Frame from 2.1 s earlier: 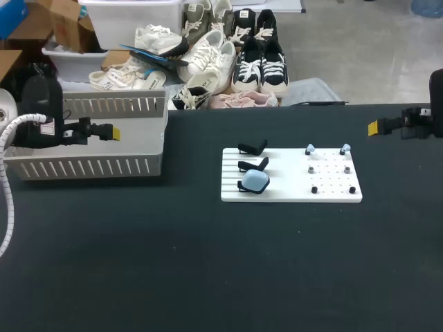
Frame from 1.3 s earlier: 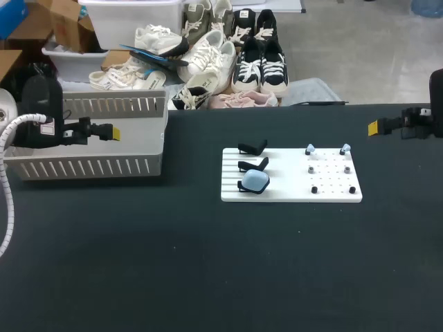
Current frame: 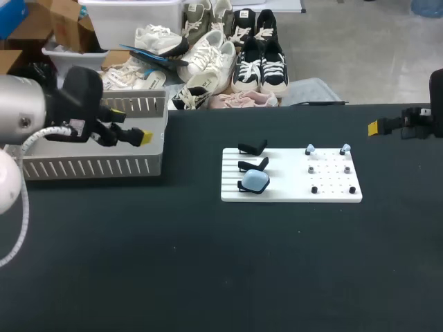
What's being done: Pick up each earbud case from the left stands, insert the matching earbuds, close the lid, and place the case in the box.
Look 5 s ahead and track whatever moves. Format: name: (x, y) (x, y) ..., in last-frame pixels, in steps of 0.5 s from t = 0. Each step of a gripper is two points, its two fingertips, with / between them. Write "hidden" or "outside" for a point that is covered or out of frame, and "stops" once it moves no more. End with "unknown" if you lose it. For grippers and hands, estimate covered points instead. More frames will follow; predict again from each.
robot's left gripper: (124, 118)/(149, 137) (153, 118)/(163, 150) (182, 128)/(179, 162) (199, 138)/(199, 171) (213, 145)/(214, 177) (225, 156)/(227, 186) (235, 160)/(238, 190) (243, 164)/(246, 193) (247, 167)/(250, 195) (249, 169)/(253, 196) (250, 172)/(253, 195)

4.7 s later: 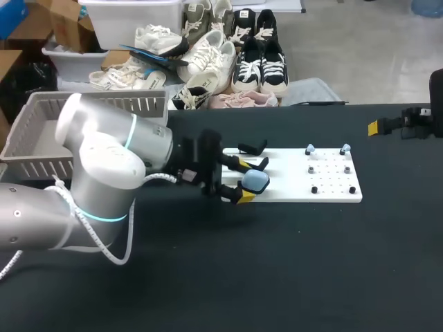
light blue earbud case: (255, 181) (255, 181) (255, 181) (255, 181) (255, 181) (255, 180) (255, 179) (255, 178) (254, 168) (265, 157) (279, 147)
robot's left gripper: (249, 171)/(252, 196) (250, 173)/(254, 195) (251, 173)/(254, 192) (252, 175)/(254, 193) (252, 176)/(254, 191) (252, 178)/(254, 190) (253, 179)/(254, 188) (253, 179)/(254, 187) (252, 171)/(254, 179) (258, 155)/(260, 163) (275, 142)/(278, 151)
robot's right gripper: (371, 131)/(401, 133) (371, 131)/(401, 133) (371, 131)/(401, 133) (371, 131)/(401, 133) (371, 131)/(401, 133) (371, 131)/(401, 133) (371, 131)/(401, 133) (371, 131)/(401, 133) (371, 131)/(401, 133) (356, 135)/(385, 132) (327, 143)/(353, 137)

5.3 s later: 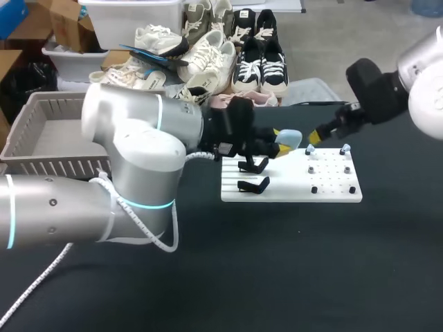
light blue earbud case: (288, 141) (292, 140) (296, 139) (298, 140) (299, 137) (300, 140) (295, 138) (292, 142) (289, 148) (285, 150) (284, 151)
robot's left gripper: (285, 140)/(288, 149) (293, 135)/(296, 144) (296, 139)/(299, 148) (294, 142)/(297, 151) (298, 136)/(301, 145) (298, 143)/(301, 152) (294, 141)/(296, 150) (288, 146)/(289, 156) (289, 149)/(290, 159) (285, 152)/(286, 161) (284, 153)/(285, 163)
robot's right gripper: (313, 141)/(337, 134) (308, 142)/(331, 136) (308, 139)/(331, 132) (313, 136)/(336, 129) (311, 140)/(334, 133) (313, 137)/(336, 130) (327, 136)/(353, 129) (336, 144)/(366, 138) (337, 144)/(368, 139) stops

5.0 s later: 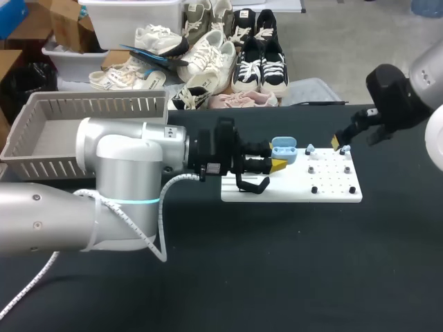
robot's right gripper: (336, 146)/(368, 141) (346, 151)/(378, 142) (357, 160)/(385, 142) (352, 160)/(374, 140) (346, 157)/(369, 137) (339, 155)/(362, 138) (344, 153)/(360, 142) (344, 151)/(357, 143) stops

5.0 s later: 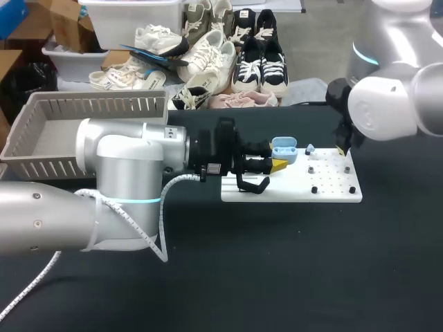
robot's right gripper: (344, 152)/(355, 145) (344, 152)/(354, 145) (344, 153)/(353, 148) (346, 153)/(352, 150) (346, 153)/(352, 149) (346, 152)/(351, 149) (346, 151)/(351, 149) (346, 146)/(350, 144) (349, 146)/(354, 144) (349, 146)/(354, 144) (364, 145)/(370, 144)

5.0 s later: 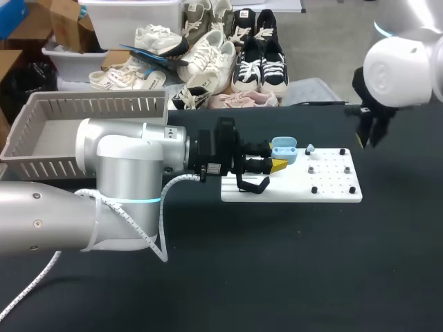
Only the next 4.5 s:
light blue earbud: hidden (373, 142) (352, 135) (333, 135) (313, 134) (299, 138) (287, 143) stops
robot's right gripper: (364, 145)/(370, 144) (370, 143)/(377, 144) (349, 136)/(357, 137) (335, 132)/(342, 135) (311, 135)/(318, 138) (294, 143)/(301, 146) (286, 144)/(293, 146) (286, 146)/(293, 147) stops

